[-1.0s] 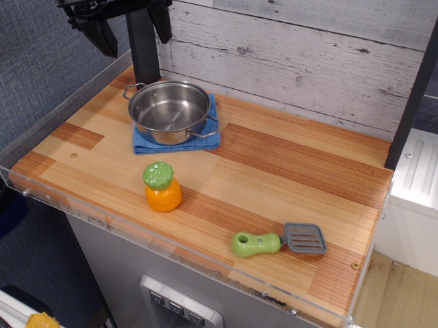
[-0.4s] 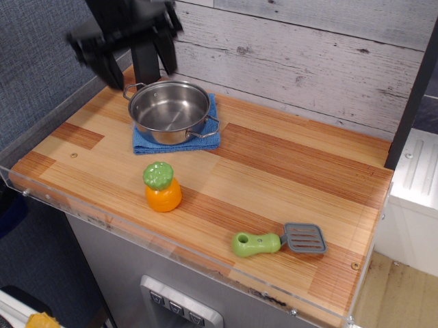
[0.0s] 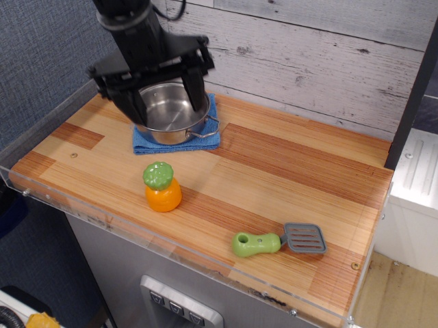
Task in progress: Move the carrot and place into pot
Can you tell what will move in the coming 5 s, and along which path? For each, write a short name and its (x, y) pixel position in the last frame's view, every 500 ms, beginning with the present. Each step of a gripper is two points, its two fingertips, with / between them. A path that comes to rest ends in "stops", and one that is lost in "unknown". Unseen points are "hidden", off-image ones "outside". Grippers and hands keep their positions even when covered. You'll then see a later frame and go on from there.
orange toy carrot with green top: (162, 188) (162, 188) (164, 189) (168, 191) (172, 193) (167, 161) (161, 117) (165, 107) (173, 111) stops
black robot gripper: (142, 125)/(198, 111) (132, 152)/(188, 143) (130, 175)/(184, 169) (141, 191)/(189, 187) (153, 208)/(193, 204) (147, 175)/(188, 170) (141, 132)/(182, 126) (147, 121)/(185, 114) (156, 124)/(192, 118) (150, 129)/(197, 122) (147, 131)/(198, 123)

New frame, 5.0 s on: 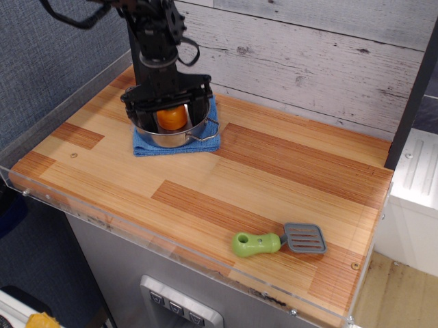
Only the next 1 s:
black robot gripper: (147, 131)/(198, 123) (145, 110)/(194, 97) (138, 86)/(190, 71)

